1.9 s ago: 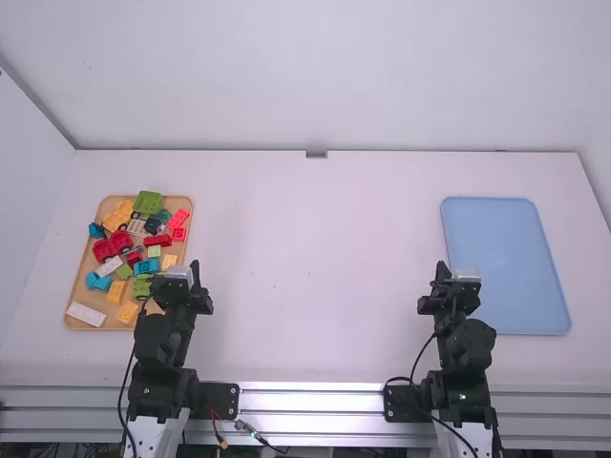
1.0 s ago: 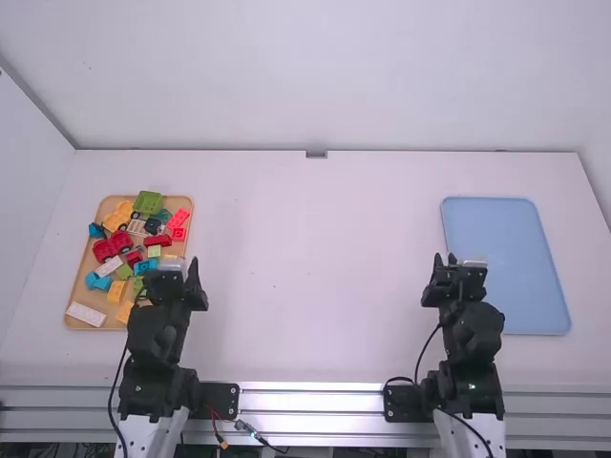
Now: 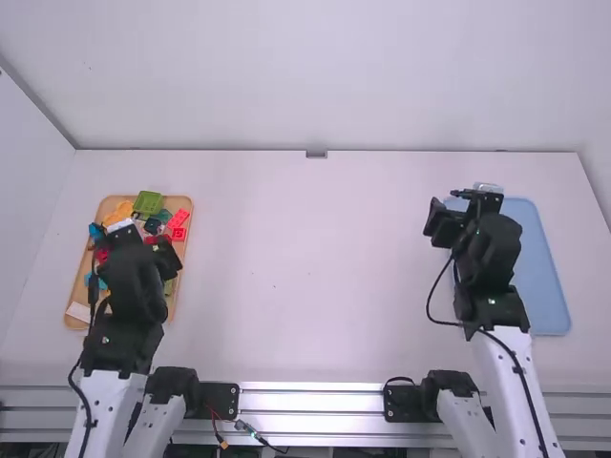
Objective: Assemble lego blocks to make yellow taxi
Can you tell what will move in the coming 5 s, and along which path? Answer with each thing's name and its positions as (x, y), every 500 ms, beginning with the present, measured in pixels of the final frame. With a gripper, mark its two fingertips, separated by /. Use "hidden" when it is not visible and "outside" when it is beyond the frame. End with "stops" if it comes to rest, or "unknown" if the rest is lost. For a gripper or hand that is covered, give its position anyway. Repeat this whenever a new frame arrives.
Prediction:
robot's left gripper: (119, 253)/(158, 237) (49, 242)/(99, 219) (20, 225)/(71, 213) (42, 224)/(88, 218) (49, 212)/(92, 203) (48, 203)/(92, 209) (79, 219)/(113, 229) (88, 201)/(120, 215) (96, 212)/(125, 224) (98, 216)/(125, 228) (103, 215)/(127, 227)
robot's right gripper: (433, 200)/(471, 204) (430, 181)/(475, 188) (430, 178)/(476, 184) (415, 176)/(461, 178) (415, 176)/(462, 176) (414, 179)/(460, 181) (414, 179)/(459, 183) (407, 180)/(452, 182) (402, 181)/(446, 182) (396, 182)/(441, 182) (395, 182)/(440, 182)

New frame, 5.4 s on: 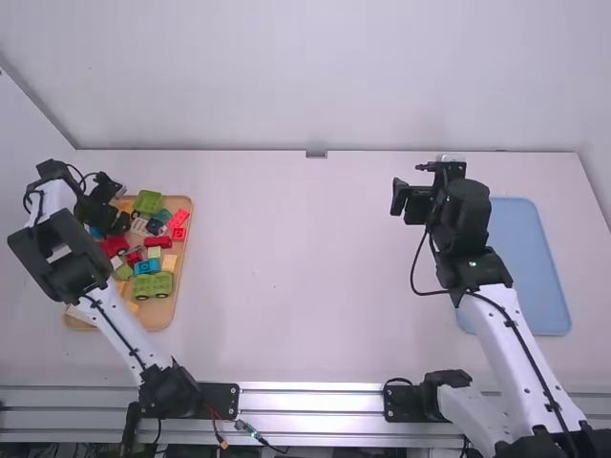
yellow lego car base: (118, 217) (118, 217) (118, 217) (118, 215) (118, 213) (114, 207) (140, 168) (214, 188) (290, 250) (313, 280) (310, 286)
robot's left gripper: (99, 214)/(129, 227) (95, 212)/(126, 225) (100, 217)/(130, 230) (106, 216)/(133, 229) (110, 220)/(126, 227) (103, 219)/(121, 223) (107, 189)/(127, 193) (193, 187)/(206, 203) (294, 236)/(293, 258) (303, 266)/(300, 287) (301, 275)/(299, 296)

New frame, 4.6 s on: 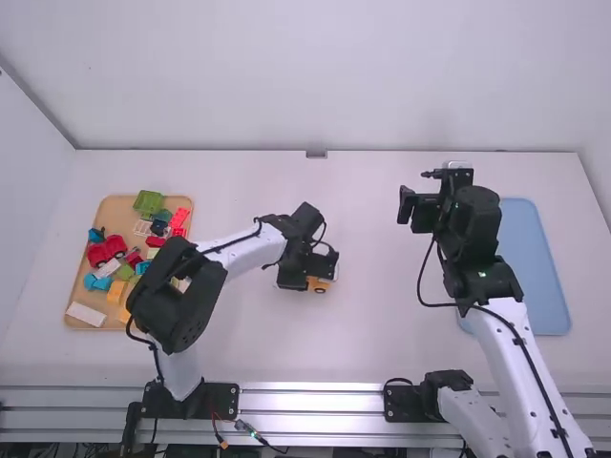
robot's left gripper: (304, 266)/(301, 287) (301, 275)/(299, 296) (297, 266)/(293, 301) (252, 186)/(267, 222) (145, 198)/(185, 211) (116, 261)/(160, 268) (94, 297)/(138, 301) (107, 301)/(143, 311) (114, 304)/(148, 316) (118, 309)/(145, 319) (123, 311)/(139, 316)
robot's right gripper: (402, 188)/(448, 187) (398, 189)/(444, 187) (398, 188)/(444, 186) (403, 187)/(449, 185) (403, 184)/(450, 181) (404, 181)/(452, 177) (405, 178)/(453, 170) stops

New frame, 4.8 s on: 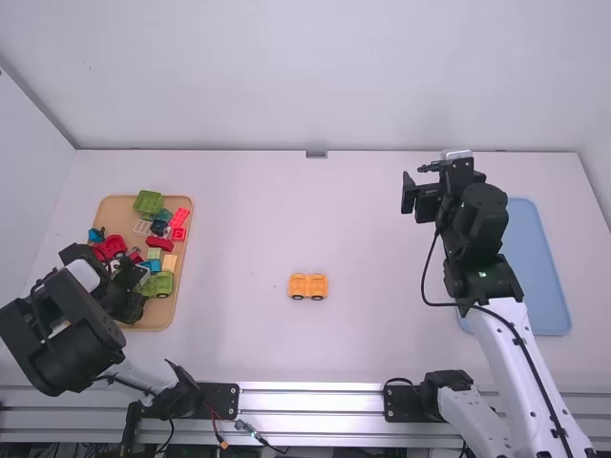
small yellow lego brick: hidden hidden hidden (136, 273) (187, 237) (276, 215) (307, 205) (316, 206) (326, 206) stops
robot's left gripper: (122, 310)/(141, 317) (127, 312)/(136, 315) (121, 306)/(131, 308) (122, 274)/(132, 272) (177, 236)/(186, 235) (276, 213)/(283, 218) (308, 200)/(312, 207) (316, 198)/(318, 206) (326, 202)/(327, 211) (330, 198)/(330, 207) (330, 198)/(330, 207)
robot's right gripper: (406, 174)/(455, 166) (406, 175)/(455, 167) (406, 175)/(455, 168) (406, 175)/(455, 168) (405, 176)/(454, 168) (382, 181)/(423, 171) (361, 200)/(381, 177) (346, 229)/(345, 192) (334, 221)/(333, 193) (331, 222)/(329, 197) (328, 220)/(327, 204)

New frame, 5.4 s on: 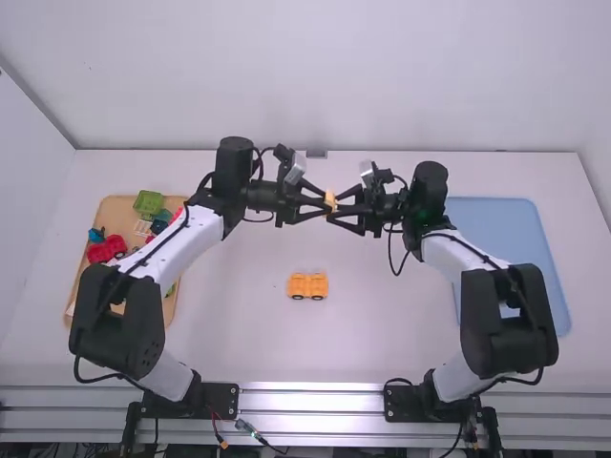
small yellow lego brick: (330, 204) (330, 203) (331, 201) (335, 199) (343, 210) (343, 224) hidden hidden hidden hidden (366, 287)
robot's left gripper: (330, 199)/(331, 207) (330, 198)/(331, 207) (330, 191)/(331, 216) (319, 183)/(324, 212) (266, 183)/(291, 199) (236, 174)/(270, 185) (231, 179)/(266, 187) stops
robot's right gripper: (327, 218)/(326, 205) (327, 216)/(326, 207) (327, 216)/(326, 207) (333, 206)/(335, 200) (340, 217)/(348, 214) (347, 253)/(357, 251) (353, 276)/(363, 282) (358, 277)/(362, 287) (357, 281)/(358, 293) (345, 263)/(353, 300) (333, 241)/(350, 276)

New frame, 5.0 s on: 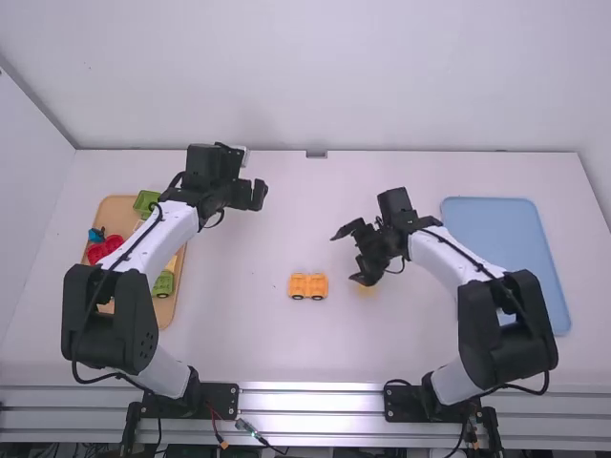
small yellow lego brick: (366, 287) (362, 286) (366, 286) (366, 286) (366, 286) (366, 286) (366, 286) (366, 286) (365, 285) (362, 280) (354, 275)
robot's left gripper: (231, 182)/(266, 189) (231, 182)/(266, 189) (232, 185)/(266, 197) (277, 216)/(286, 250) (294, 245)/(295, 284) (302, 260)/(301, 297) (302, 264)/(302, 301) (302, 264)/(302, 301) (301, 266)/(302, 302) (303, 267)/(303, 302) (309, 269)/(308, 302)
robot's right gripper: (333, 241)/(350, 276) (344, 222)/(372, 235) (366, 228)/(392, 219) (363, 249)/(376, 217) (353, 276)/(357, 240) (362, 296)/(364, 261) (364, 297)/(363, 273) (363, 294)/(362, 279) (362, 291)/(362, 281) (361, 285)/(360, 275) (351, 279)/(349, 269)

